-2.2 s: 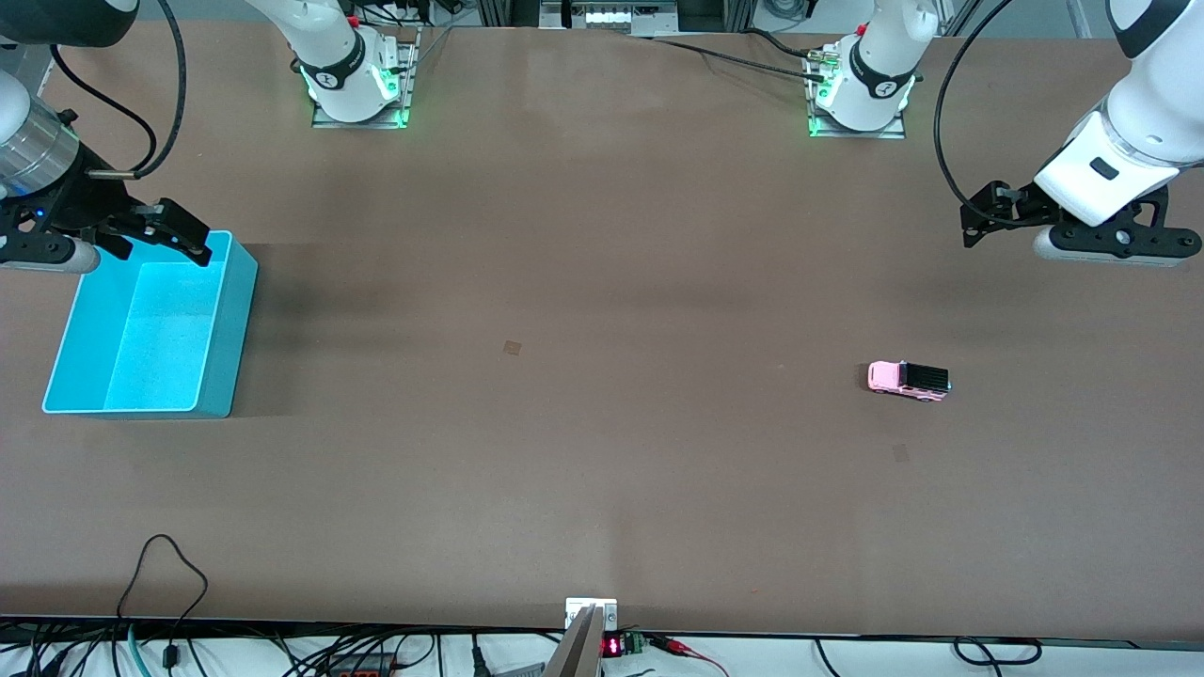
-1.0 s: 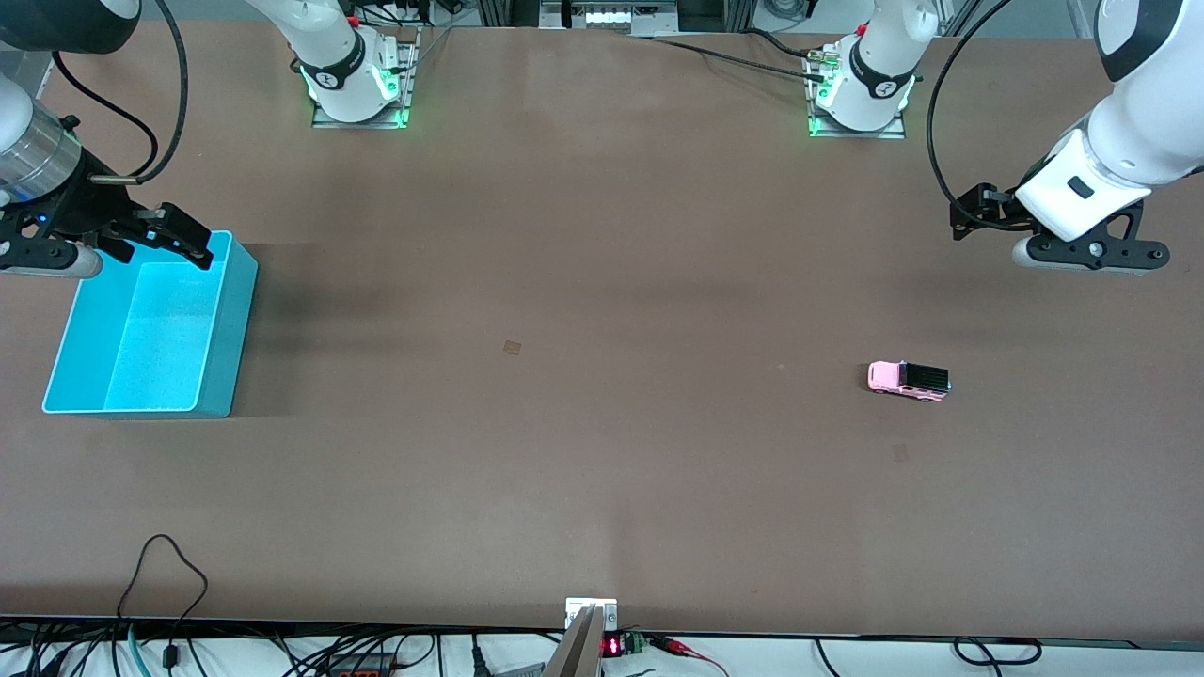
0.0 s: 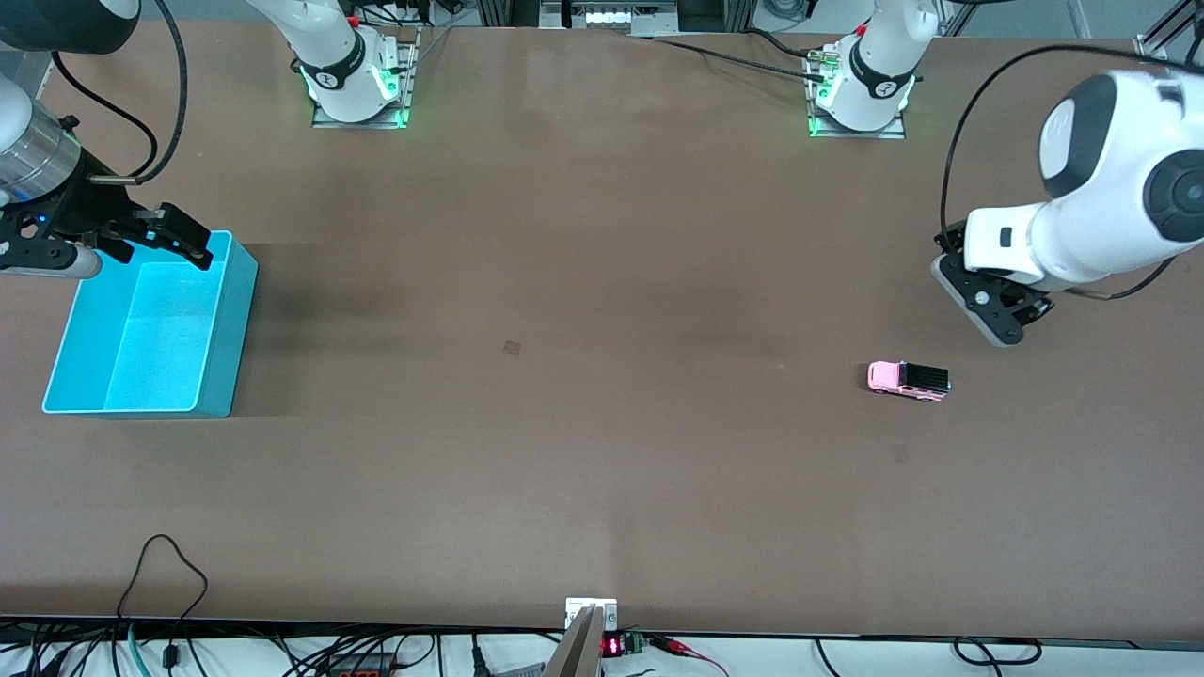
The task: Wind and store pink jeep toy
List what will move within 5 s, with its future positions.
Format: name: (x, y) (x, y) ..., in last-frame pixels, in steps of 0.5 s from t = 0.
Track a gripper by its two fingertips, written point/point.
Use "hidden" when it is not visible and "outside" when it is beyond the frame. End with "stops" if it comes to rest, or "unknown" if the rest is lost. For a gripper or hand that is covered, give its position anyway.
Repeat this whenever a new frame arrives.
pink toy jeep: (909, 380) (909, 380) (909, 380) (909, 380) (909, 380) (909, 380) (944, 380) (1001, 380) (1042, 378) (1063, 377) (1071, 370)
robot's left gripper: (941, 260)/(983, 308) (942, 306)/(956, 360) (926, 338)/(935, 388) (916, 352)/(925, 400) (910, 362)/(914, 391) (911, 365)/(914, 389) (937, 365)/(940, 390) (1005, 365)/(1010, 390) (1049, 363)/(1054, 388) (1076, 361)/(1082, 385) (1080, 360)/(1085, 385)

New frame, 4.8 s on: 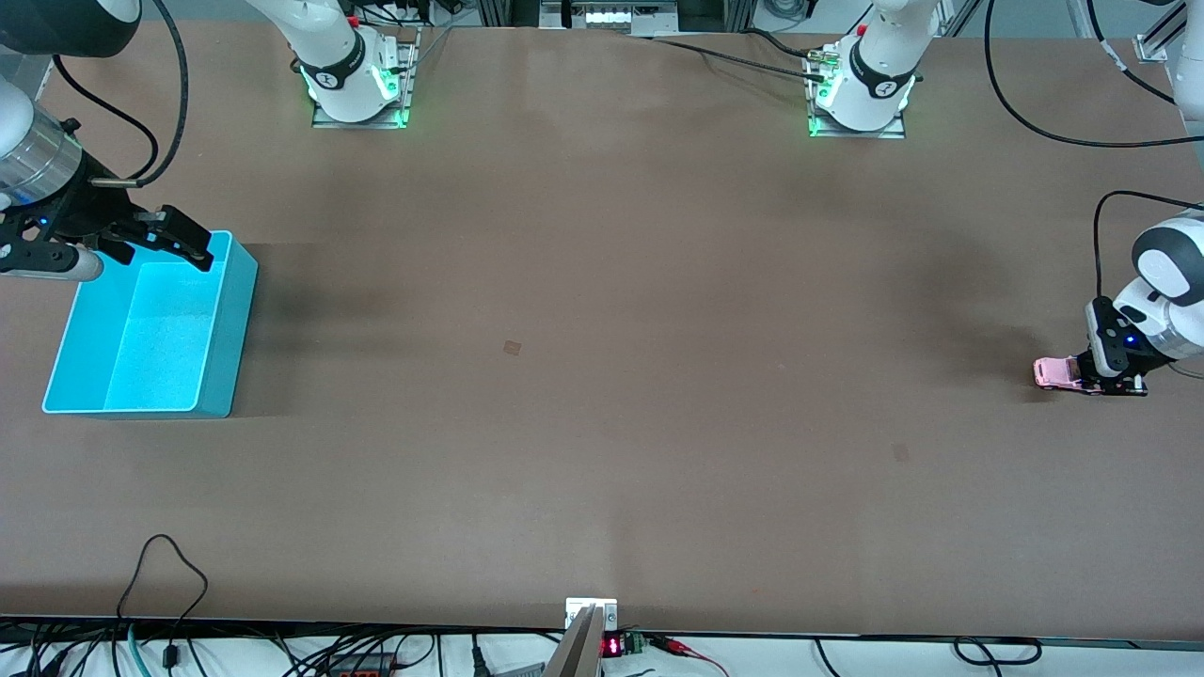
pink toy jeep: (1074, 376) (1065, 361) (1027, 361) (896, 360) (762, 359) (628, 357) (515, 353) (404, 349) (293, 345) (277, 344) (277, 344)
robot's left gripper: (1080, 361)/(1086, 385) (1058, 341)/(1065, 381) (1063, 333)/(1067, 380) (1059, 332)/(1064, 384) (1046, 305)/(1061, 361) (1011, 270)/(1054, 317) (998, 274)/(1065, 297) (998, 285)/(1069, 296) (993, 294)/(1063, 305) (996, 262)/(1067, 270) (997, 251)/(1069, 258)
robot's right gripper: (133, 257)/(205, 263) (133, 257)/(205, 263) (133, 257)/(205, 263) (133, 257)/(205, 263) (134, 257)/(205, 263) (134, 257)/(206, 263) (134, 257)/(206, 263) (134, 257)/(206, 264) (134, 258)/(206, 264) (150, 281)/(222, 262) (203, 322)/(248, 275)

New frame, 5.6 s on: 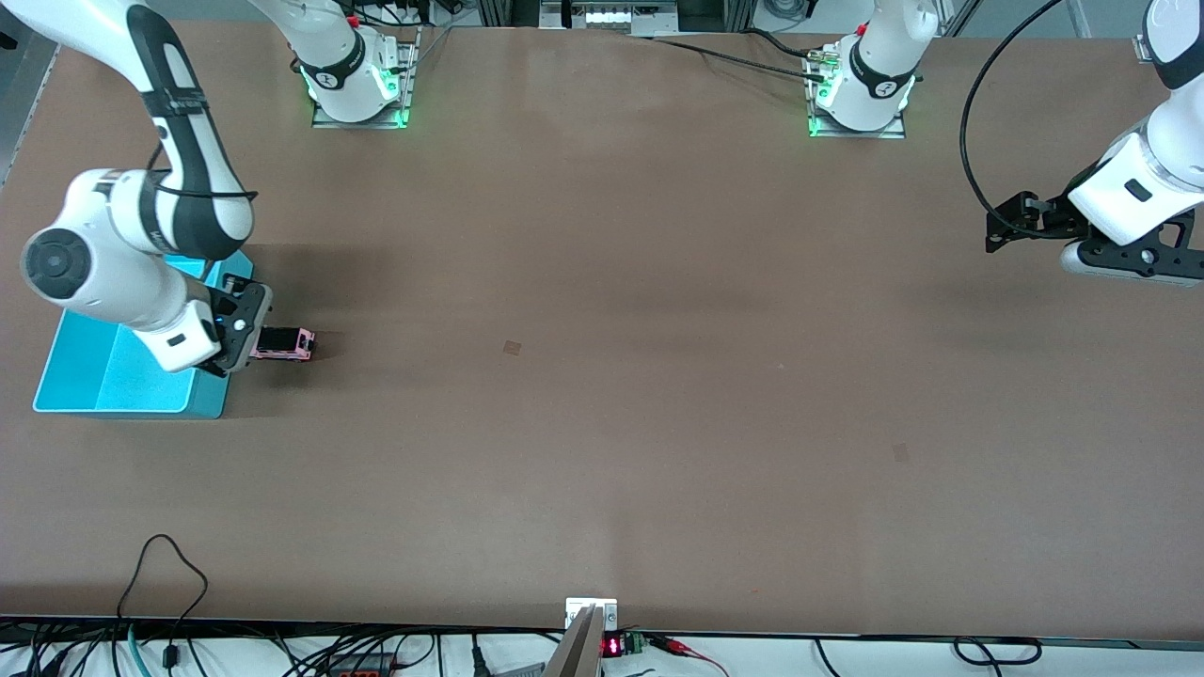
pink toy jeep: (277, 344) (277, 344) (276, 346) (273, 351) (255, 365) (193, 368) (156, 342) (145, 308) (165, 296) stops
robot's right gripper: (242, 360)/(264, 310) (258, 365)/(276, 318) (265, 360)/(279, 322) (264, 360)/(273, 335) (245, 379)/(257, 351) (177, 374)/(203, 352) (134, 342)/(165, 333) (126, 307)/(154, 306) (148, 293)/(174, 293) (143, 294)/(180, 294) (106, 315)/(161, 306)

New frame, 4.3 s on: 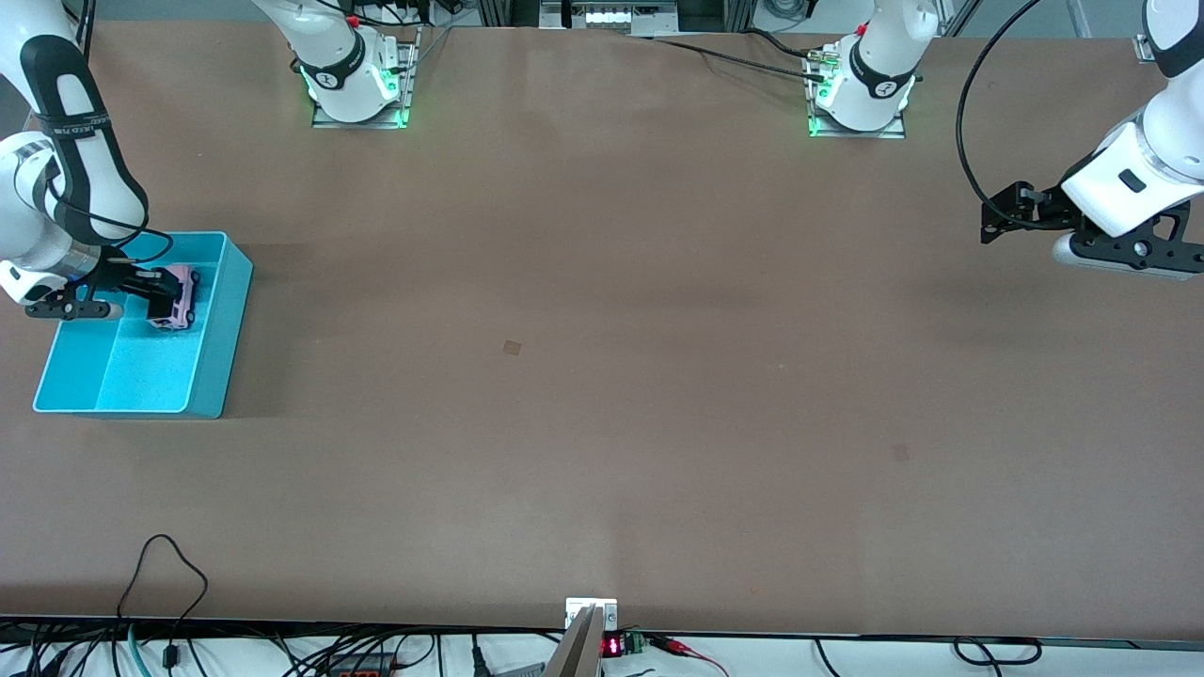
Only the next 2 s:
robot's right gripper: (149, 293)/(177, 293) (117, 308)/(169, 303) (84, 327)/(145, 314) (107, 308)/(170, 300) (125, 278)/(191, 267)

